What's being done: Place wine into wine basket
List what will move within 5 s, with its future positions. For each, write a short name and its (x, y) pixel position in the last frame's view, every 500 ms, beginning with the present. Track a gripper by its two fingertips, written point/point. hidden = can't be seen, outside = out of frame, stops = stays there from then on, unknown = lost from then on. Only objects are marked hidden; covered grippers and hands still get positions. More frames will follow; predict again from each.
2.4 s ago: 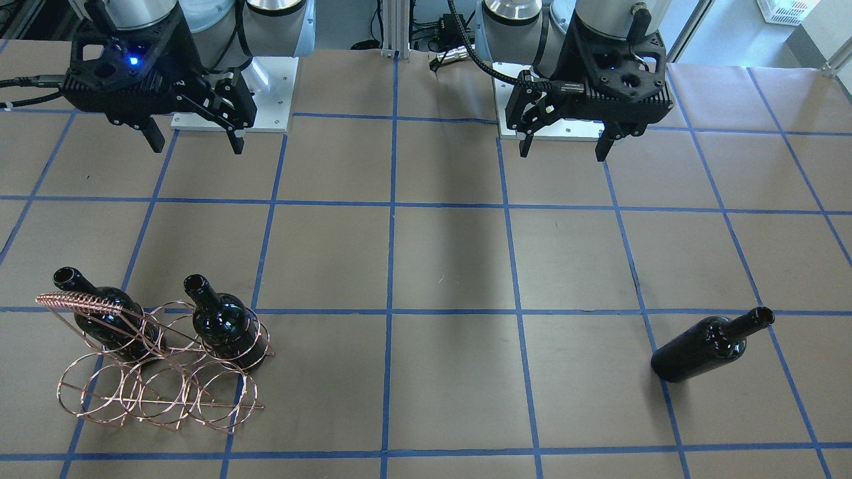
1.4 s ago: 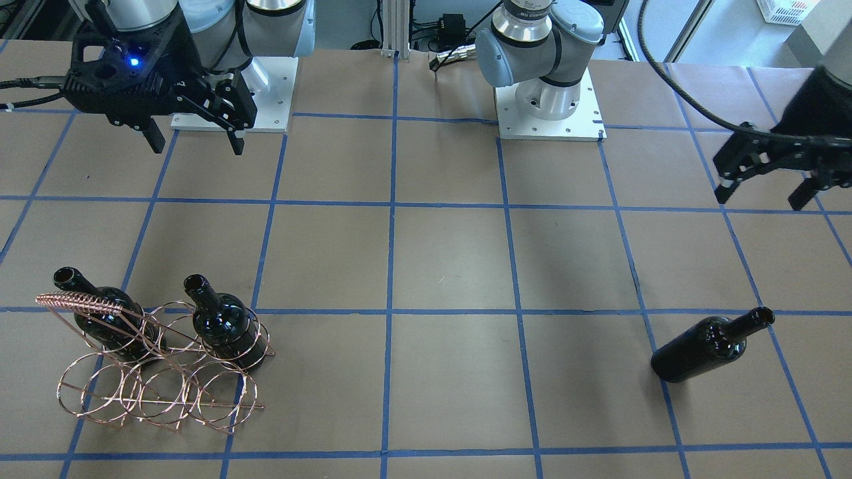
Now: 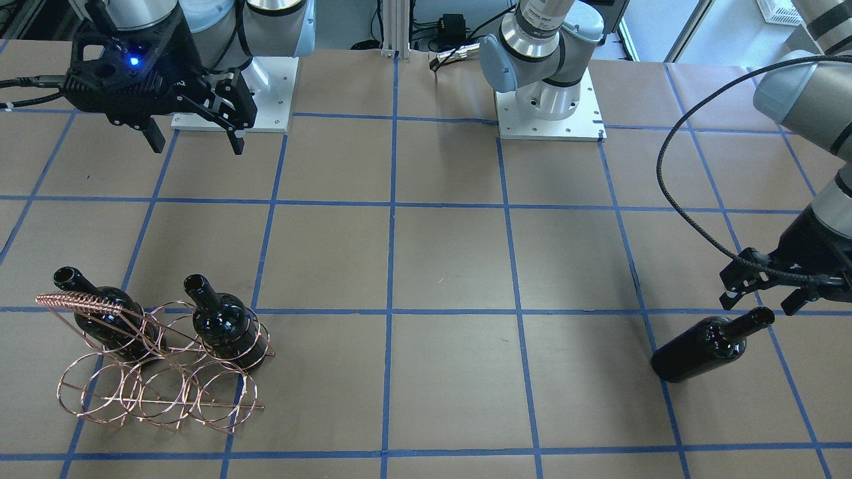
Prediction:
dark wine bottle: (707, 346) (707, 346) (707, 346) (707, 346) (707, 346) (707, 346) (707, 346) (700, 342) (687, 335) (667, 325) (548, 268)
robot's left gripper: (781, 312)/(724, 307) (776, 324)/(720, 319) (775, 328)/(720, 324) (768, 333)/(713, 329) (773, 331)/(721, 329) (764, 333)/(717, 331) (764, 333)/(720, 331) (756, 333)/(727, 332) (754, 331)/(732, 330) (714, 310)/(691, 309) (566, 252)/(544, 249)

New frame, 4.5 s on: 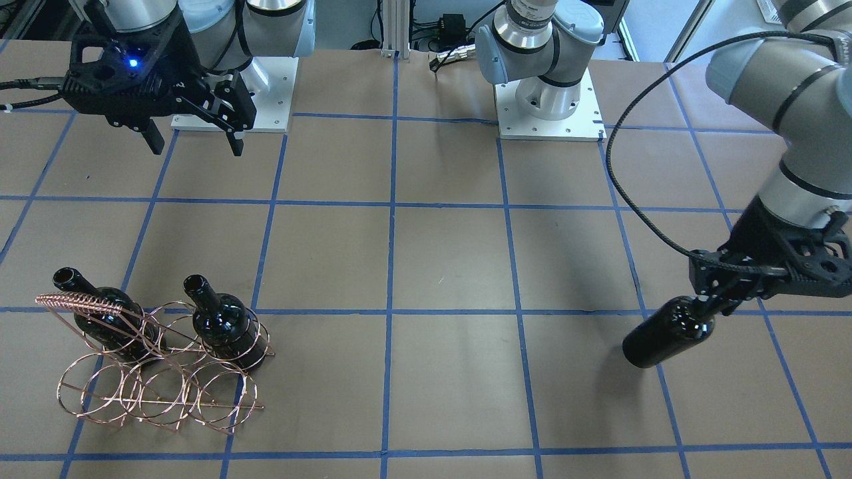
dark wine bottle: (675, 329) (556, 272) (441, 217) (415, 209) (407, 209) (399, 209) (397, 207) stops
robot's left gripper: (720, 313)/(698, 311) (577, 257)/(554, 255) (463, 195)/(442, 191) (424, 183)/(405, 180) (416, 192)/(397, 189) (410, 190)/(391, 187) (406, 185)/(387, 182) (412, 183)/(393, 180) (413, 182)/(395, 180) (422, 181)/(388, 178) (430, 178)/(390, 175)

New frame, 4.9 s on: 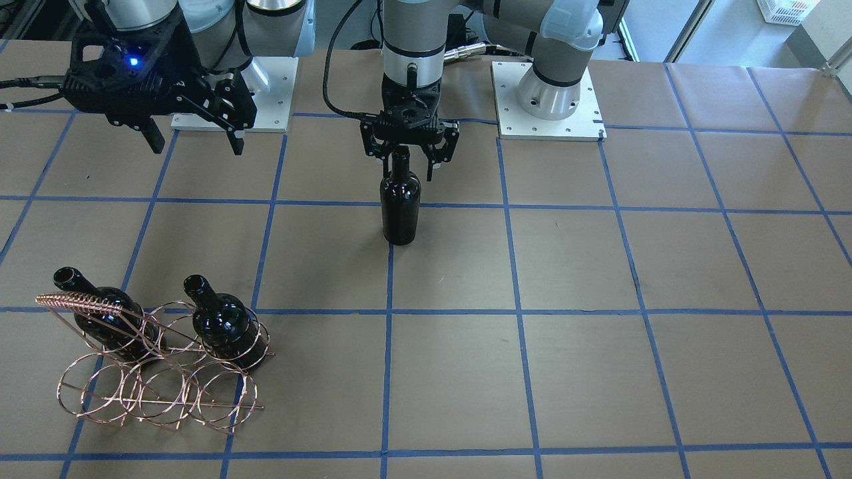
dark wine bottle: (401, 202) (401, 202) (401, 202) (401, 202) (401, 202) (401, 202) (401, 202) (402, 202) (398, 201) (371, 196) (295, 192)
robot's left gripper: (426, 179)/(387, 176) (481, 173)/(434, 171) (600, 160)/(546, 159) (624, 146)/(569, 142) (642, 146)/(573, 139) stops
robot's right gripper: (234, 152)/(159, 149) (242, 149)/(167, 146) (338, 150)/(271, 143) (432, 157)/(374, 153) (428, 161)/(374, 157) (429, 165)/(382, 163) (417, 172)/(383, 170) (413, 174)/(386, 172) (407, 174)/(389, 174) (381, 153)/(360, 152) (294, 148)/(271, 146)

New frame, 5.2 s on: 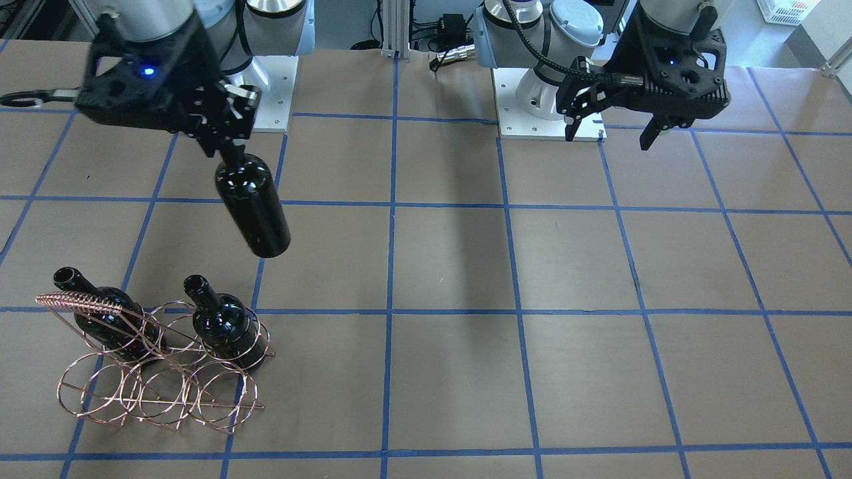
dark wine bottle: (250, 198) (160, 223) (134, 262) (135, 282) (141, 297) (149, 307) (156, 315) stops
robot's right gripper: (239, 155)/(215, 152) (119, 171)/(93, 169) (89, 217)/(62, 214) (90, 250)/(63, 247) (96, 264)/(70, 261) (110, 280)/(85, 278) (127, 296)/(103, 294) (130, 299)/(103, 296) (137, 288)/(72, 281) (160, 184)/(81, 179) (201, 126)/(132, 123)

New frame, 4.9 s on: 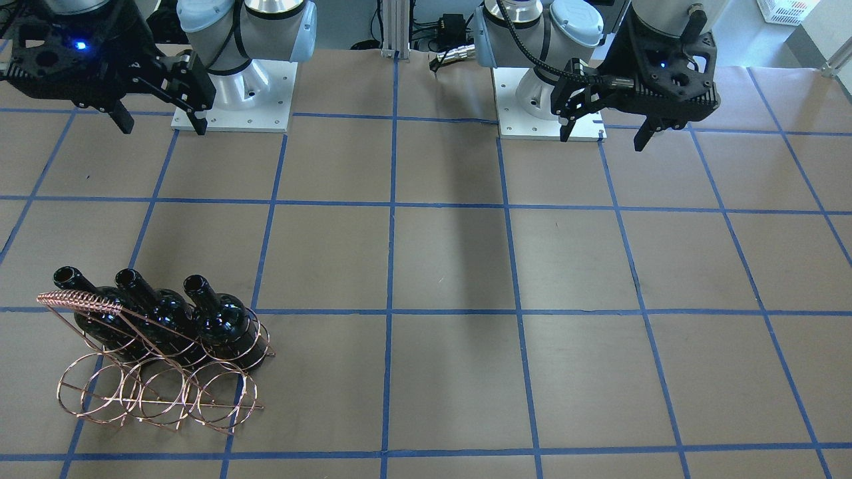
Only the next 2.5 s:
robot's right gripper: (195, 131)/(125, 128) (197, 129)/(122, 125) (196, 134)/(121, 130) (224, 136)/(149, 136) (216, 146)/(139, 145) (215, 149)/(137, 148)

